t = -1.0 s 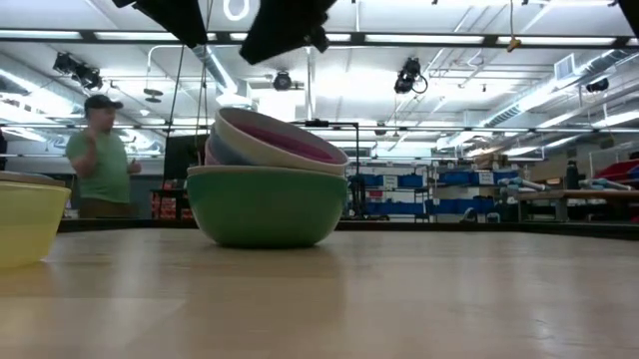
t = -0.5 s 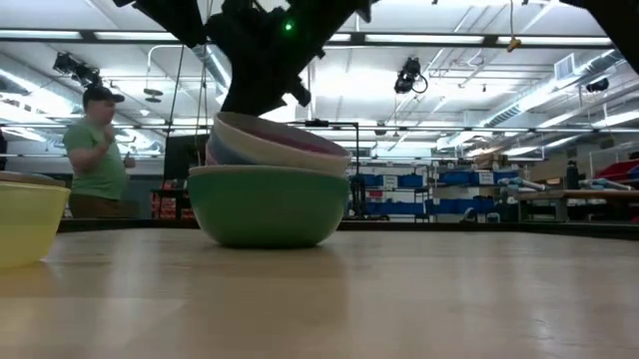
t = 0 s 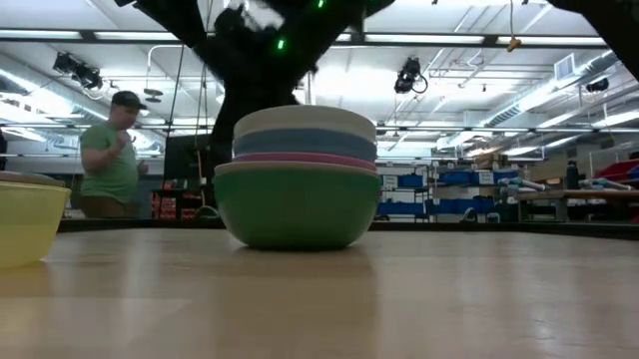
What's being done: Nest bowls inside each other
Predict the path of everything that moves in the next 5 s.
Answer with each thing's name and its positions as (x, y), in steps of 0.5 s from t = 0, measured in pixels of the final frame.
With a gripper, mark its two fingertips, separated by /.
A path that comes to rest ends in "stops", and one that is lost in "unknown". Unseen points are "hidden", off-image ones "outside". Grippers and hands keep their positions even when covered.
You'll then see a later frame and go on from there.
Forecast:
translucent yellow bowl: (14, 223) (14, 223) (14, 223) (10, 221) (67, 158) (165, 55) (241, 46) (295, 92) hidden hidden hidden
robot's left gripper: (195, 46)/(205, 44) (130, 72)/(129, 67) (8, 145)/outside outside outside (110, 83)/(110, 83) (273, 61)/(273, 61) (288, 115)/(288, 115) (285, 119)/(290, 108) (293, 38)/(296, 21) outside
robot's right gripper: (213, 138)/(220, 139) (354, 67)/(357, 67) (425, 5)/(428, 7) (425, 3)/(428, 5) (425, 3)/(428, 6) (425, 4)/(428, 6) (431, 7)/(433, 9) (437, 9)/(439, 11) (436, 9)/(438, 11) (417, 11)/(420, 10) outside

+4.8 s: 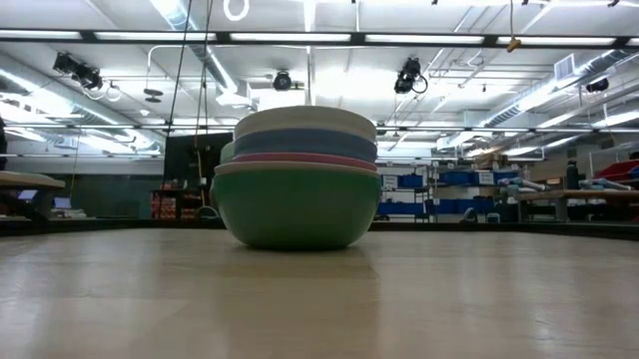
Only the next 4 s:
robot's left gripper: outside outside outside (200, 12)/outside (185, 111)/(173, 102) (190, 114)/(181, 107) stops
robot's right gripper: outside outside outside outside (518, 44)/(510, 50) (516, 59)/(507, 65) stops

